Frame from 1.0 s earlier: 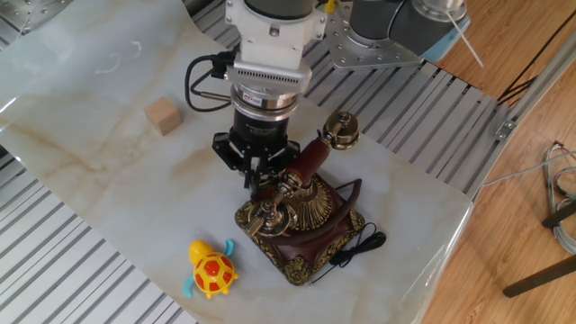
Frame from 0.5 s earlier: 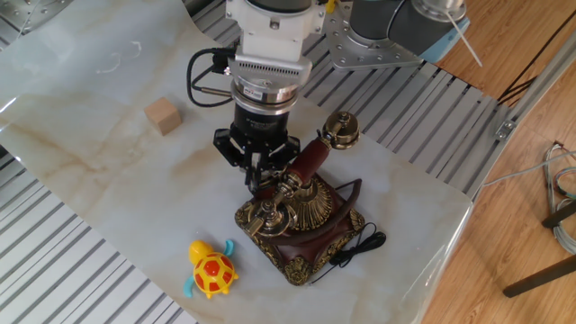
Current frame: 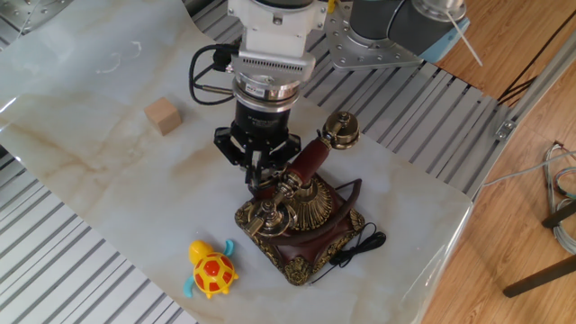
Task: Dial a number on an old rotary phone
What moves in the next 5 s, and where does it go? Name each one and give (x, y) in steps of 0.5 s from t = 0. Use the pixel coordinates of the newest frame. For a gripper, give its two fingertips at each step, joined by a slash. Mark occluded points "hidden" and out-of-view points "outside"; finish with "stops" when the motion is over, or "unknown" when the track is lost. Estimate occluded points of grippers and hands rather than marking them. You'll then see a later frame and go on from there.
black and clear pen: (256, 168) (240, 162) (234, 157) (229, 152) (223, 146) (218, 141) (216, 142) (212, 143) (212, 146) (210, 146) (206, 146)
gripper: (252, 178)/(252, 178) (238, 165)/(237, 165) (227, 154)/(227, 154) (219, 148)/(219, 148) (212, 139)/(211, 139) (210, 136)/(209, 136) (208, 135)/(207, 135) (204, 138)/(203, 138) (204, 142)/(203, 143) (200, 140)/(199, 140) (198, 141)/(198, 141)

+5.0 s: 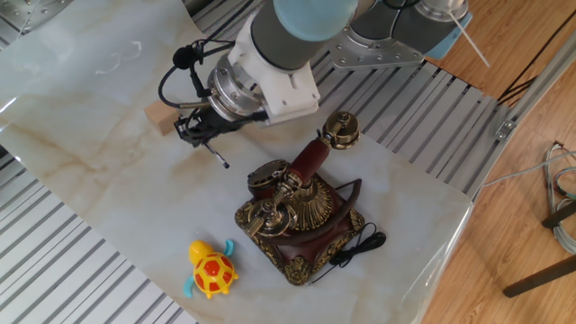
black and clear pen: (206, 146) (211, 148) (213, 147) (228, 148) (254, 136) (255, 134) (248, 136) (240, 140) (238, 138) (231, 155) (217, 150)
gripper: (198, 140)/(198, 141) (201, 143)/(201, 144) (204, 142)/(203, 142) (220, 145)/(219, 145) (246, 132)/(245, 132) (253, 137)/(252, 137) (244, 135)/(244, 135) (239, 143)/(238, 143) (232, 138)/(232, 138) (227, 158)/(227, 158) (214, 152)/(212, 151)

